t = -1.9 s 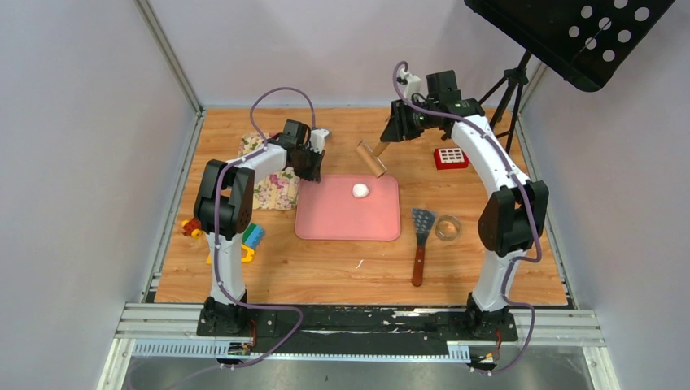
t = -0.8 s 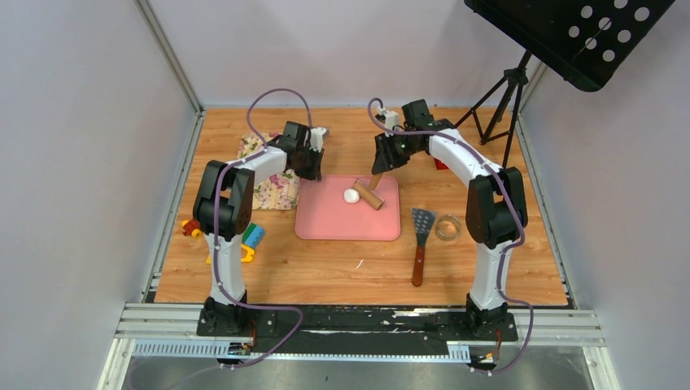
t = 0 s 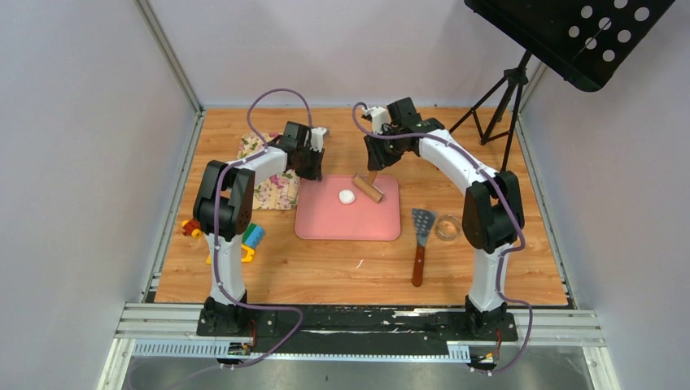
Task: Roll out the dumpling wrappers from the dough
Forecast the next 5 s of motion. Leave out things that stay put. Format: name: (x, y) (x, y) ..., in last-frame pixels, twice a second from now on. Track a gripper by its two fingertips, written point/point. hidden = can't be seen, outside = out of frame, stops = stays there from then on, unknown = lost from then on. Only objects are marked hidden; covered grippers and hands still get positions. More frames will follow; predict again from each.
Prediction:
wooden dough roller: (369, 186) (357, 170) (350, 183) (344, 190) (344, 187) (352, 186) (351, 192) (350, 196) stops
robot's right gripper: (371, 167)/(377, 164) (360, 153)/(366, 149) (346, 170)/(352, 166) (347, 175)/(352, 170) (347, 163)/(350, 157) (353, 180)/(352, 172) (352, 181)/(350, 172) (351, 186)/(349, 178) (345, 178)/(343, 170) (346, 183)/(344, 175) (348, 190)/(345, 182)

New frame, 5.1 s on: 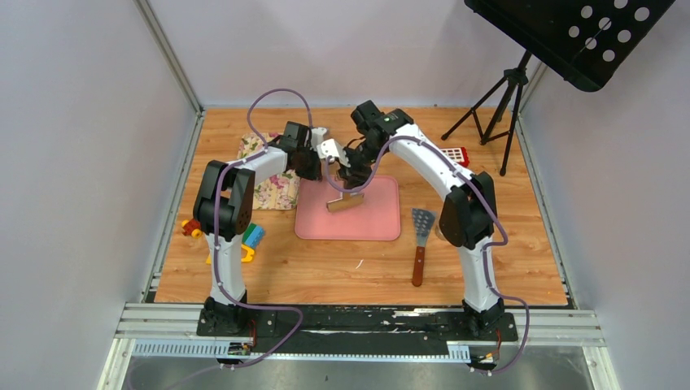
wooden dough roller: (346, 200) (343, 186) (349, 198) (344, 187) (345, 184) (347, 187) (345, 174) (355, 186) (358, 201) (357, 207) (356, 211)
white dough ball: (348, 196) (348, 196) (348, 196) (348, 195) (348, 195) (350, 198) (358, 215) stops
robot's right gripper: (346, 189)/(343, 181) (346, 175)/(343, 167) (350, 186)/(348, 178) (347, 182)/(344, 174) (347, 171)/(345, 163) (349, 178)/(347, 171) (349, 164)/(349, 156) (357, 174)/(356, 164) (359, 195)/(359, 186) (356, 197)/(356, 189) (355, 201)/(355, 193)

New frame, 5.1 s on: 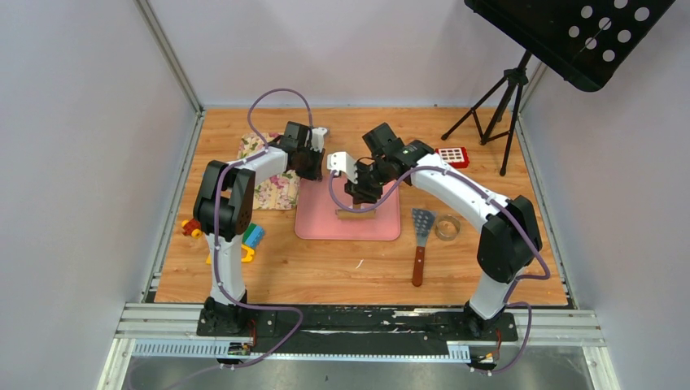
wooden dough roller: (356, 211) (353, 201) (358, 201) (357, 197) (359, 204) (359, 206) (359, 206) (359, 208) (359, 209) (359, 211) (360, 216)

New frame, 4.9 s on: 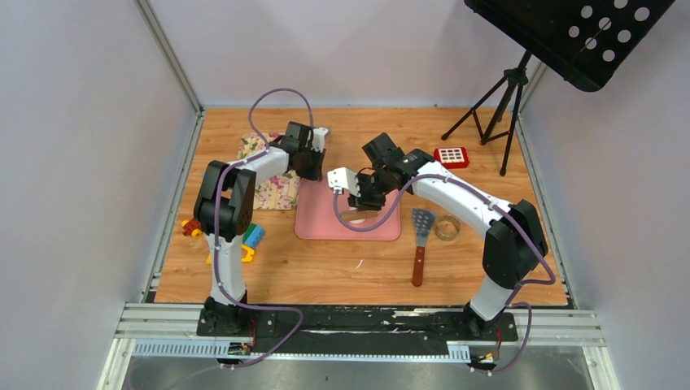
wooden dough roller: (359, 212) (364, 228) (360, 217) (379, 216) (389, 218) (380, 216) (374, 211) (374, 200) (370, 190) (363, 203) (358, 212)
white dough ball: (357, 215) (356, 218) (356, 213) (356, 213) (358, 215) (354, 214) (350, 210) (350, 202) (356, 204) stops
robot's right gripper: (358, 211)/(357, 202) (364, 221)/(363, 213) (360, 208)/(359, 199) (379, 206)/(377, 197) (385, 209)/(385, 201) (373, 204)/(374, 196) (366, 197)/(369, 190) (368, 189)/(370, 181) (367, 179)/(369, 170) (362, 192)/(363, 184) (354, 201)/(356, 194)

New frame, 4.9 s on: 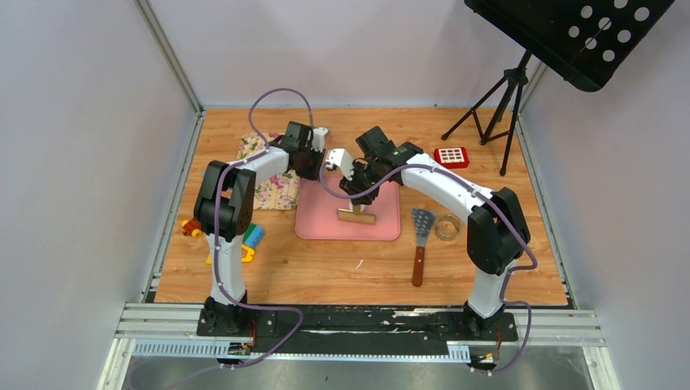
wooden dough roller: (357, 214) (361, 206) (364, 198) (359, 197) (355, 196) (355, 197) (355, 199) (355, 201) (355, 203) (363, 216) (369, 224)
robot's right gripper: (355, 202)/(357, 195) (356, 201)/(357, 193) (367, 194)/(364, 186) (365, 204)/(362, 196) (359, 187)/(357, 179) (357, 189)/(356, 181) (359, 196)/(357, 188) (360, 198)/(358, 190) (362, 201)/(358, 193) (366, 207)/(362, 200) (372, 215)/(369, 208)

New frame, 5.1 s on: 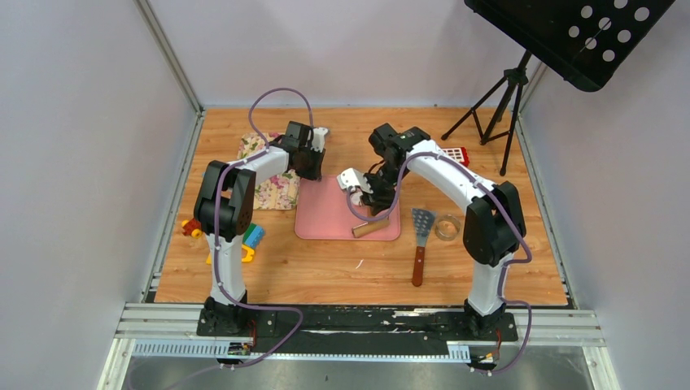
wooden dough roller: (370, 224) (380, 200) (380, 184) (375, 189) (370, 196) (361, 184) (353, 183) (351, 195) (348, 210) (342, 195) (345, 193)
robot's right gripper: (373, 214)/(369, 206) (380, 189)/(380, 181) (383, 166)/(390, 164) (386, 175)/(393, 174) (378, 179)/(385, 179) (365, 174)/(372, 173) (358, 147)/(363, 142) (352, 185)/(354, 178) (349, 196)/(351, 189) (343, 178)/(345, 171) (348, 187)/(350, 181)

